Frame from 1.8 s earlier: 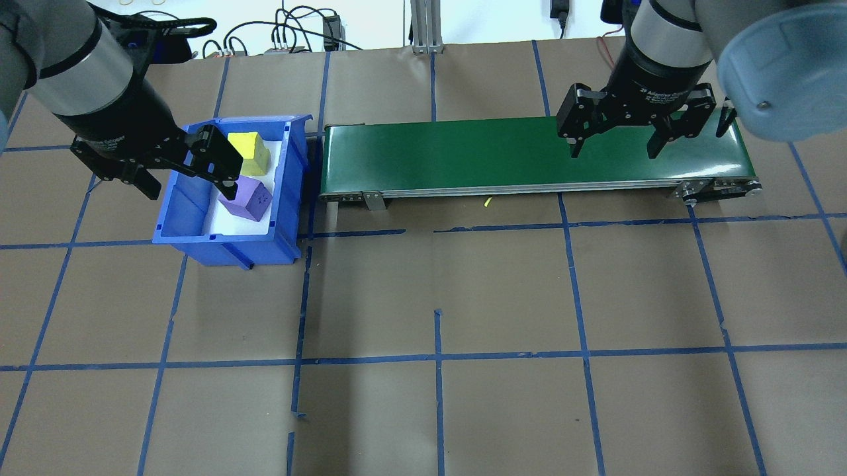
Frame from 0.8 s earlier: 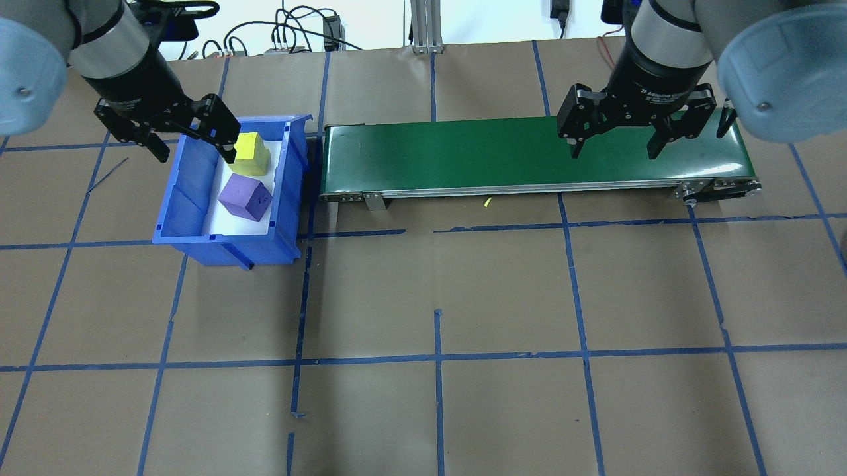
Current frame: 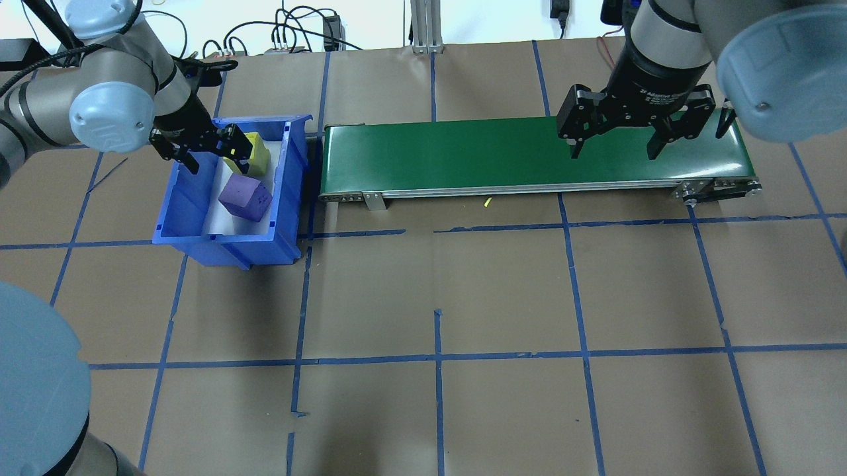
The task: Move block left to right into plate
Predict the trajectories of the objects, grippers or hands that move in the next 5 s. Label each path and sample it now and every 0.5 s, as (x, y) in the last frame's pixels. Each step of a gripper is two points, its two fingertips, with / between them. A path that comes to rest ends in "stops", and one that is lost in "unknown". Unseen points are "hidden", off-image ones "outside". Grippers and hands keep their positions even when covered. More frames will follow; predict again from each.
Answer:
purple block: (245, 197) (245, 197) (245, 197) (246, 198) (229, 170) (260, 146) (303, 129) (346, 142) (358, 152) (375, 153) (392, 152)
robot's left gripper: (198, 170)/(245, 170) (205, 181)/(251, 180) (220, 195)/(258, 193) (239, 207)/(252, 206) (220, 179)/(234, 179) (225, 140)/(241, 139) (300, 134)/(318, 130) (330, 149)/(369, 138) (326, 153)/(373, 143) (293, 129)/(343, 119) (227, 119)/(277, 115)

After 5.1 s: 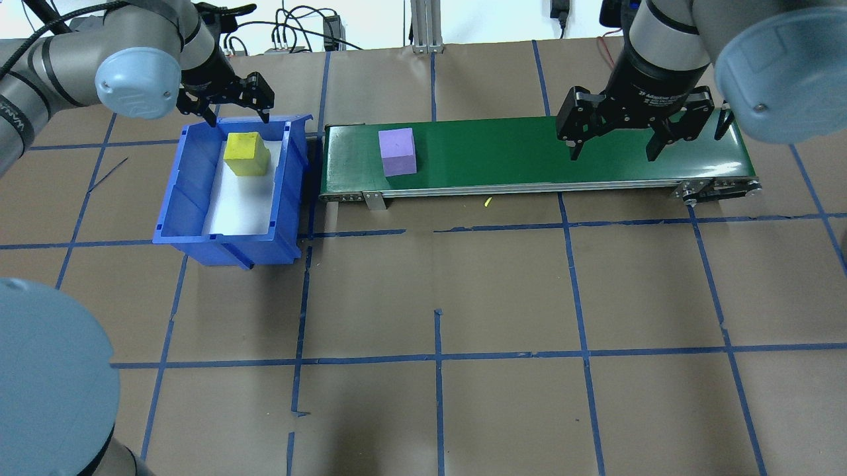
purple block: (397, 152) (413, 151) (431, 149) (448, 149) (464, 148) (482, 148) (500, 147) (516, 147) (534, 146) (549, 145) (568, 144)
yellow block: (246, 153) (246, 153) (245, 153) (232, 139) (245, 124) (309, 129) (349, 142) (359, 147) (374, 148) (389, 147) (407, 147)
robot's left gripper: (217, 122)/(266, 119) (219, 139)/(261, 136) (246, 150)/(256, 149) (233, 137)/(244, 136) (237, 117)/(248, 116) (305, 121)/(317, 118) (343, 137)/(361, 133) (331, 141)/(377, 132) (313, 126)/(364, 116) (252, 136)/(315, 129) (189, 159)/(260, 154)
robot's right gripper: (574, 155)/(646, 156) (574, 155)/(646, 156) (574, 155)/(646, 156) (574, 155)/(646, 156) (573, 155)/(645, 156) (569, 159)/(640, 160) (548, 184)/(612, 187) (540, 184)/(599, 186) (539, 150)/(594, 153) (567, 120)/(620, 125) (614, 117)/(657, 126)

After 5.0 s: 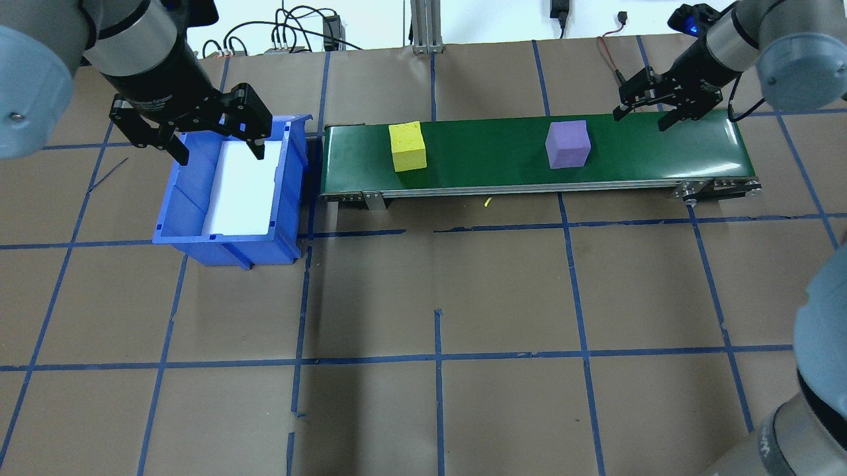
purple block: (568, 144) (586, 143) (602, 143) (618, 142) (628, 141) (638, 139) (655, 140) (715, 140) (815, 139) hidden hidden
yellow block: (408, 147) (424, 146) (442, 144) (458, 144) (475, 143) (493, 143) (510, 142) (528, 141) (544, 140) (561, 140) (578, 139)
robot's left gripper: (189, 159)/(260, 154) (166, 159)/(239, 155) (152, 148)/(225, 148) (148, 144)/(220, 143) stops
robot's right gripper: (615, 117)/(657, 126) (614, 125)/(649, 137) (611, 132)/(645, 144) (610, 134)/(644, 146) (613, 130)/(647, 141) (618, 132)/(651, 142) (641, 147)/(658, 150) (706, 149)/(722, 151) outside outside outside

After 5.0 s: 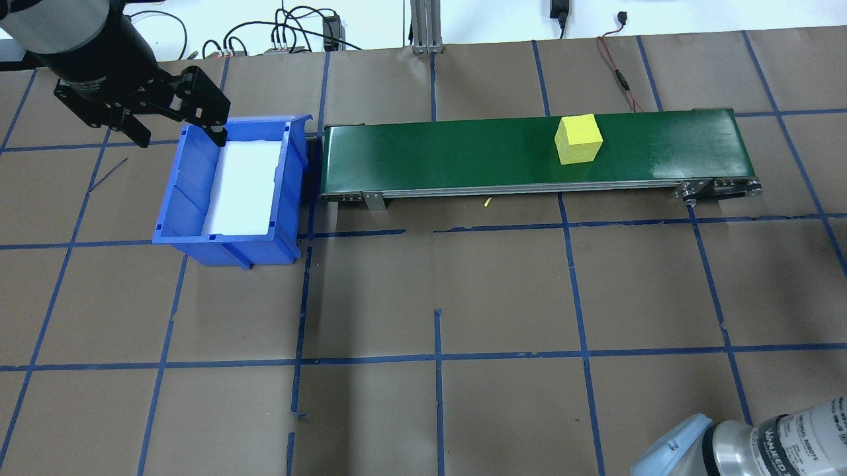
yellow block: (578, 139) (596, 139) (614, 137) (631, 136) (649, 136) (665, 136) (678, 138) (729, 138) (838, 202) hidden hidden
robot's right gripper: outside outside outside (722, 128)/(767, 134) (656, 124)/(696, 127) (645, 126)/(685, 131) (651, 138)/(672, 140) (700, 139)/(720, 138) outside outside outside

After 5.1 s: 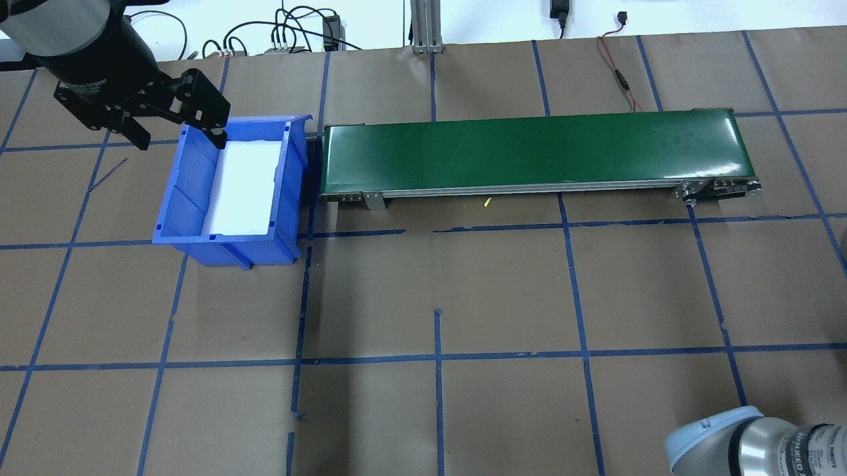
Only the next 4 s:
robot's right gripper: outside outside outside outside outside (812, 123)/outside (642, 119)/(716, 112) (551, 135)/(630, 131) (566, 147)/(646, 144)

